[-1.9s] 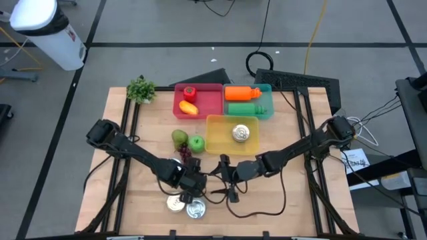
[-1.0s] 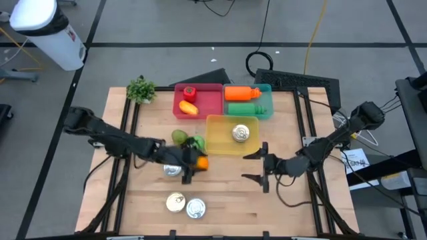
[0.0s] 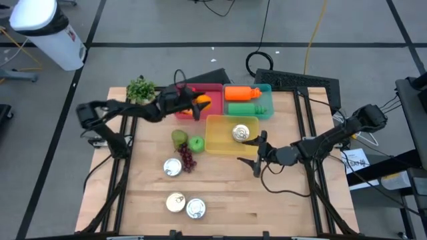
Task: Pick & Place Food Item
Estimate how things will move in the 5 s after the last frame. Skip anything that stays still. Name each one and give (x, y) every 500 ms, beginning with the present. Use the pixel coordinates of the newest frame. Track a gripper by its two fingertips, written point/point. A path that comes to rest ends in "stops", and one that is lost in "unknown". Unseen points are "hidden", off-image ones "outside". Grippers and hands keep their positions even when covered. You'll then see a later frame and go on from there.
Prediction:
orange: (204, 102) (212, 94) (206, 103) (202, 107) stops
robot's left gripper: (205, 94)/(209, 101) (212, 86)/(219, 92) (205, 96)/(213, 100) (199, 102)/(207, 106) (198, 100)/(207, 106) (197, 100)/(206, 107) (195, 125)/(201, 135) (191, 133)/(198, 143) (192, 133)/(199, 144) (192, 136)/(199, 147) (192, 137)/(199, 149)
robot's right gripper: (237, 157)/(241, 143) (236, 145)/(241, 131) (236, 140)/(241, 126) stops

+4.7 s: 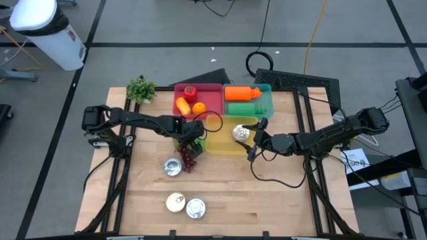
green apple: (197, 143) (196, 142) (196, 141) (200, 125) (204, 109) (204, 93) (204, 90) (203, 95) (200, 96) (198, 97) (197, 96)
red bell pepper: (190, 94) (190, 94) (190, 94) hidden hidden hidden (190, 94) (188, 94) (186, 94) (183, 94) (182, 94)
robot's left gripper: (192, 137)/(199, 149) (192, 137)/(198, 149) (192, 133)/(199, 145) (190, 129)/(198, 140) (199, 111)/(207, 121) (195, 83)/(204, 91) (197, 87)/(207, 92) (197, 93)/(207, 97) (193, 91)/(203, 96) (190, 94)/(201, 99) (191, 94)/(201, 100)

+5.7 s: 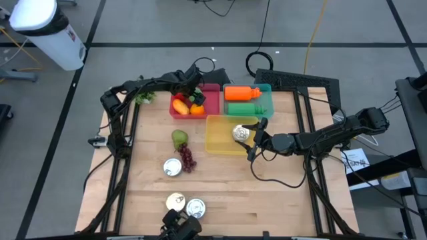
green apple: (196, 95) (198, 95) (208, 95) stops
gold-top can: (175, 202) (175, 202) (175, 202) (175, 202) (175, 202) (175, 202) (176, 202) (177, 203) (189, 188) (196, 178) (197, 173)
silver can: (195, 208) (195, 208) (195, 208) (195, 208) (195, 208) (195, 208) (196, 208) (197, 209) (200, 209) (202, 210) (199, 200)
robot's left gripper: (188, 91)/(199, 98) (189, 92)/(200, 100) (189, 90)/(200, 98) (183, 82)/(194, 93) (181, 116)/(187, 130) (180, 158)/(182, 173) (188, 170)/(188, 184) (176, 208)/(174, 221) (191, 191)/(190, 206) (197, 198)/(192, 214) (198, 204)/(194, 218)

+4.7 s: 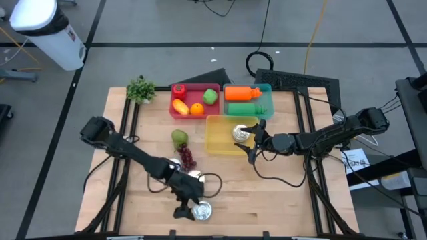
gold-top can: (195, 179) (198, 169) (202, 159) stops
silver can: (202, 210) (197, 193) (192, 176) (192, 176) (193, 176) (193, 176) (195, 177) stops
robot's left gripper: (198, 205)/(194, 220) (196, 191)/(194, 207) (191, 166)/(193, 182) (190, 169)/(189, 182) (185, 173)/(185, 173) (184, 174)/(184, 174) (190, 175)/(190, 175) (191, 179)/(191, 179) (188, 178)/(188, 178) (184, 176)/(185, 176) (183, 176)/(183, 176)

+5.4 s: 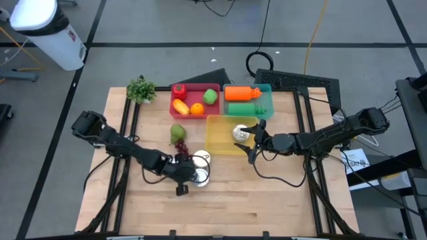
silver can: (200, 177) (201, 177) (201, 177) (200, 177) (200, 177) (200, 177) (200, 177) (200, 177) (200, 178) (201, 179) (202, 186)
robot's right gripper: (234, 142)/(239, 129) (234, 142)/(239, 129) (234, 143)/(239, 130) (235, 143)/(239, 130) (235, 143)/(239, 130) (235, 143)/(239, 130) (234, 144)/(239, 131) (225, 179)/(223, 164) (211, 183)/(207, 172) (210, 182)/(206, 173) (206, 181)/(203, 175)

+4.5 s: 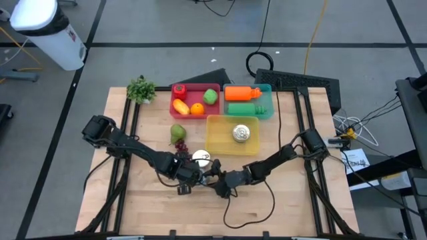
silver can: (201, 179) (202, 186) (204, 185) (219, 160) (238, 133) (238, 127) (241, 131) (244, 132) stops
robot's left gripper: (186, 175)/(186, 175) (187, 175)/(187, 175) (189, 173)/(189, 174) (200, 172)/(200, 172) (202, 153)/(202, 153) (202, 148)/(202, 149) stops
robot's right gripper: (210, 182)/(206, 173) (206, 181)/(203, 175) (207, 180)/(205, 175) (220, 163)/(220, 157) (245, 129)/(247, 124) (243, 127)/(244, 123) (246, 130)/(246, 124) (253, 130)/(253, 124) (251, 134)/(250, 123) (251, 136)/(253, 123) (252, 135)/(255, 122)

